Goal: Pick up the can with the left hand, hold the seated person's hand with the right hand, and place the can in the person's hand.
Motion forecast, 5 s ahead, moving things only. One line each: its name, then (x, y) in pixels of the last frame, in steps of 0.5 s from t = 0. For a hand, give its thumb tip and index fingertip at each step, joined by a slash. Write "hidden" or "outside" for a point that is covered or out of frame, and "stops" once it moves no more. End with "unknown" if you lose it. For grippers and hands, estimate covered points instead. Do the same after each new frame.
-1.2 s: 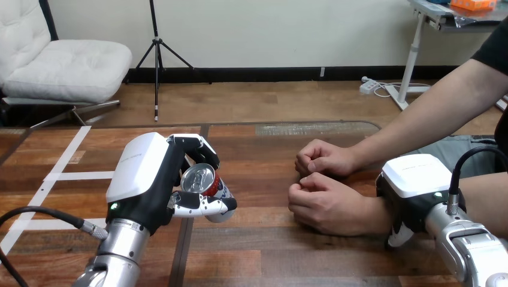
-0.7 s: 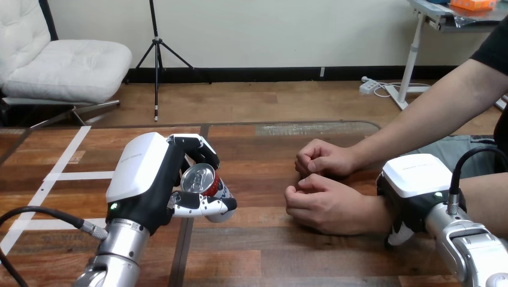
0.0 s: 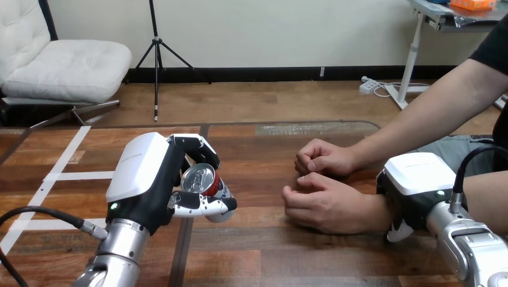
red and white drink can: (208, 193) (210, 192) (213, 186) (221, 174) (236, 165) (247, 159) (250, 158) (253, 157) (257, 157) stops
left robot hand: (234, 204)/(217, 166) (237, 204)/(219, 165) (239, 199)/(222, 159) (248, 187)/(231, 147) (263, 179)/(247, 137) (275, 174)/(259, 131) (278, 174)/(263, 131) (281, 174)/(267, 131) (285, 177)/(273, 132) (288, 179)/(276, 136) (288, 180)/(277, 137)
right robot hand: (388, 239)/(380, 189) (386, 235)/(379, 184) (383, 230)/(377, 177) (381, 222)/(377, 168) (380, 217)/(376, 163) (379, 214)/(375, 159) (378, 212)/(373, 157) (377, 211)/(371, 155) (374, 209)/(368, 153) (369, 206)/(361, 150) (361, 205)/(353, 149)
human hand on the left: (298, 181)/(285, 194) (294, 174)/(267, 202) (289, 165)/(258, 208) (284, 156)/(253, 210) (279, 152)/(248, 213) (278, 148)/(247, 209) (276, 144)/(245, 203) (275, 140)/(243, 197) (274, 138)/(240, 194) (274, 140)/(235, 191) (270, 144)/(229, 192)

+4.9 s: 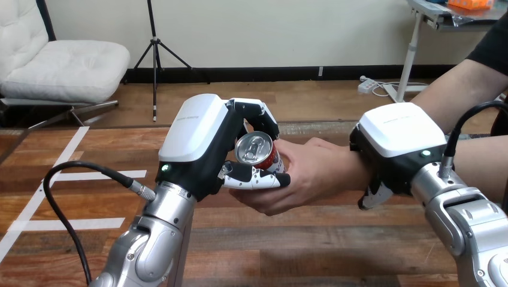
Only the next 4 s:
left robot hand: (288, 180)/(277, 136) (287, 182)/(275, 138) (285, 183)/(274, 139) (284, 185)/(274, 141) (286, 186)/(275, 142) (287, 185)/(278, 141) (292, 187)/(288, 121) (317, 193)/(303, 94) (321, 193)/(301, 82)
right robot hand: (363, 205)/(354, 148) (356, 206)/(347, 150) (353, 208)/(342, 152) (351, 209)/(339, 154) (351, 209)/(340, 154) (353, 209)/(340, 153) (354, 209)/(333, 147) (356, 211)/(328, 139) (356, 209)/(328, 132)
human hand on the left: (271, 143)/(230, 190) (268, 147)/(226, 197) (266, 151)/(234, 194) (264, 155)/(240, 193) (265, 155)/(240, 193) (267, 155)/(242, 192) (268, 155)/(246, 193) (267, 150)/(247, 192) (266, 149)/(247, 191)

